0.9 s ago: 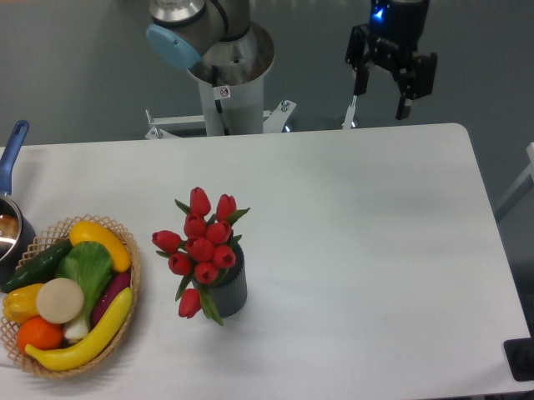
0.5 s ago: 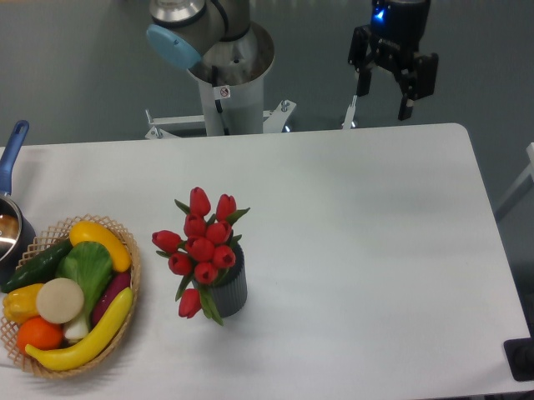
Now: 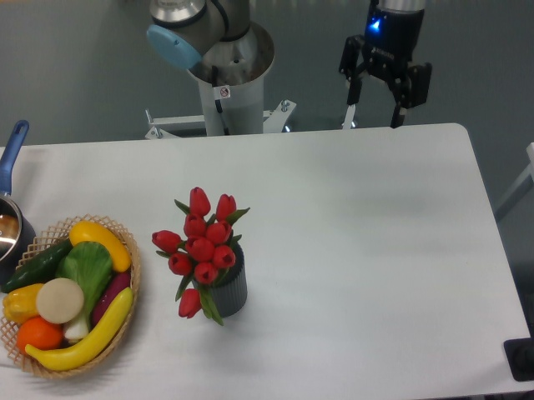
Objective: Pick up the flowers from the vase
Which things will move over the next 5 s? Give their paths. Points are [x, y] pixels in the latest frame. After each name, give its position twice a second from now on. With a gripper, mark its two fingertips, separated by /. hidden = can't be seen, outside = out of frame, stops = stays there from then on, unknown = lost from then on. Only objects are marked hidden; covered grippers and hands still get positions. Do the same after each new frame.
gripper: [394, 124]/[354, 103] [373, 140]/[330, 119] [338, 153]/[296, 130] [294, 188]/[256, 161] [264, 216]/[229, 184] [258, 239]/[221, 205] [248, 260]/[213, 223] [232, 269]/[200, 231] [222, 275]/[192, 237] [214, 272]/[197, 250] [215, 271]/[198, 251]

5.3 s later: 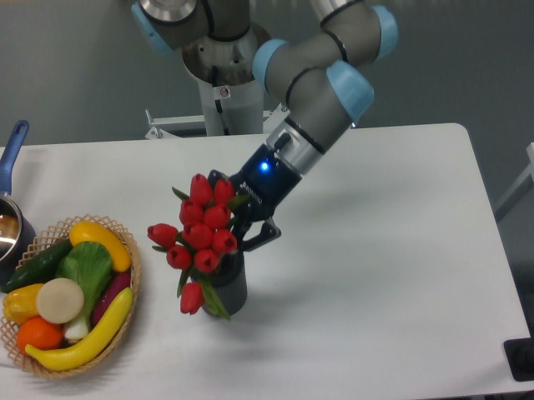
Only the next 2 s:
red tulip bouquet: [199, 239] [199, 214] [200, 188] [238, 171] [283, 173]
gripper: [214, 261]/[195, 240] [209, 237]/[186, 216] [216, 221]/[189, 199] [221, 195]/[188, 172] [314, 220]/[279, 200]

